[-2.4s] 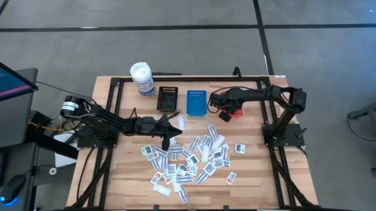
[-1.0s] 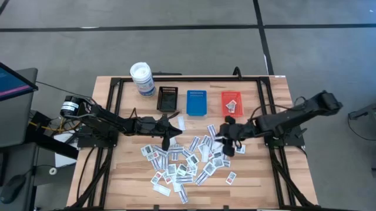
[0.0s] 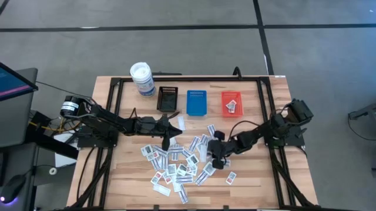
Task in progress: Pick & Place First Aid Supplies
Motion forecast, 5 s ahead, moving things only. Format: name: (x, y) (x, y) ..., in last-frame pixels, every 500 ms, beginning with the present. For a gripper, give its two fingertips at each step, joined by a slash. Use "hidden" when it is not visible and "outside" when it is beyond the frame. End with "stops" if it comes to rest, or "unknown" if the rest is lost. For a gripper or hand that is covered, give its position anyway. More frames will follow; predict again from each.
right gripper: (209, 151)/(210, 157) (209, 152)/(210, 158) (209, 152)/(210, 158) (212, 152)/(213, 159) (212, 151)/(213, 159) (211, 151)/(213, 158) (210, 151)/(212, 156) (210, 152)/(210, 155) (210, 149)/(210, 151) (219, 137)/(219, 139) (228, 123)/(228, 125)

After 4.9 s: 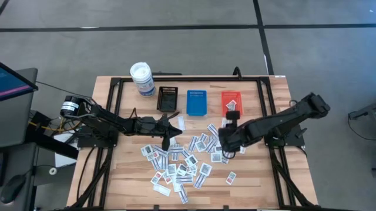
small square wipe packet: (226, 123) (233, 102) hidden hidden hidden (227, 110) stops
left gripper: (182, 132)/(182, 131) (182, 132)/(182, 131) (182, 132)/(182, 131) (182, 132)/(182, 131) (182, 132)/(182, 131) (182, 132)/(182, 131) (180, 140)/(181, 137) (164, 147)/(166, 142) (154, 157)/(157, 153) (153, 158)/(157, 154) (157, 153)/(160, 149)
right gripper: (227, 127)/(227, 129) (231, 105)/(231, 107) (230, 105)/(229, 108) (228, 105)/(227, 110) (219, 106)/(218, 111) (207, 121)/(207, 126) (205, 126)/(205, 132) stops

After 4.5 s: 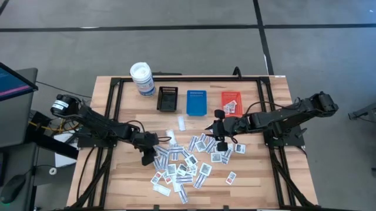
red and white wipe packet: hidden hidden hidden (161, 151) (161, 151) (163, 150) (164, 149) hidden hidden (172, 138) (175, 137)
blue striped bandage: (161, 151) (166, 146) (168, 144) (168, 143) (168, 143) (169, 142) (171, 142) (172, 141) (175, 139) stops
white wrapped bandage: (171, 137) (171, 137) (171, 137) (172, 137) (172, 137) (174, 136) (176, 135) (176, 135) (179, 135) stops
left gripper: (153, 158)/(157, 154) (157, 153)/(160, 149) (157, 152)/(160, 147) (157, 151)/(159, 147) (157, 151)/(159, 147) (159, 150)/(161, 146) (161, 149)/(163, 145) (163, 147)/(164, 144) (165, 145)/(166, 143) (171, 137)/(171, 135) (173, 137)/(173, 135)
right gripper: (205, 129)/(206, 135) (205, 129)/(206, 135) (205, 129)/(206, 135) (205, 129)/(206, 135) (205, 129)/(206, 135) (205, 129)/(206, 135) (205, 129)/(206, 135) (205, 129)/(206, 135) (205, 129)/(206, 135) (199, 127)/(199, 134) (188, 129)/(189, 135)

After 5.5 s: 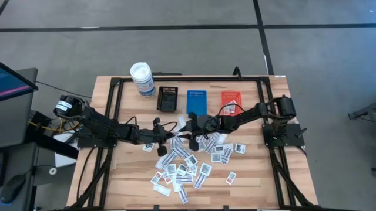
red and white wipe packet: (177, 136) (177, 135) (179, 139) (184, 134) (212, 107) (227, 104) (228, 106) hidden hidden hidden hidden
right gripper: (178, 131)/(178, 136) (177, 133)/(177, 134) (180, 138)/(181, 139) (187, 132)/(187, 133) (214, 106)/(214, 108) (229, 104)/(229, 105) (228, 105)/(228, 107) (223, 106)/(223, 109) (219, 107)/(217, 110) (215, 107)/(213, 111) (215, 107)/(213, 111)

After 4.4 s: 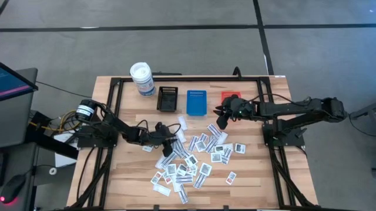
blue striped bandage: (178, 143) (178, 143) (180, 140) (181, 137) (182, 132) (183, 130) (183, 130) (184, 130) (184, 131) stops
left gripper: (177, 141)/(176, 136) (177, 141)/(177, 139) (178, 139)/(178, 137) (179, 136)/(179, 135) (179, 132)/(179, 131) (179, 129)/(179, 128) stops
right gripper: (215, 107)/(213, 111) (215, 107)/(213, 111) (212, 109)/(211, 113) (208, 111)/(207, 115) (195, 119)/(194, 124) (182, 128)/(182, 131) (181, 129)/(182, 131) (183, 131)/(183, 132) (185, 133)/(185, 134) (186, 135)/(187, 136) (190, 135)/(191, 136)

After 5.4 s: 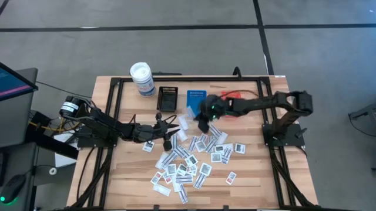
blue striped bandage: (192, 114) (197, 100) (197, 104) (198, 107) stops
right gripper: (193, 118)/(194, 120) (199, 105)/(199, 106) (198, 114)/(198, 117) (199, 120)/(198, 125) (202, 118)/(202, 123) (196, 121)/(196, 125) (184, 131)/(185, 134) (182, 131)/(182, 133) (183, 130)/(184, 132) stops

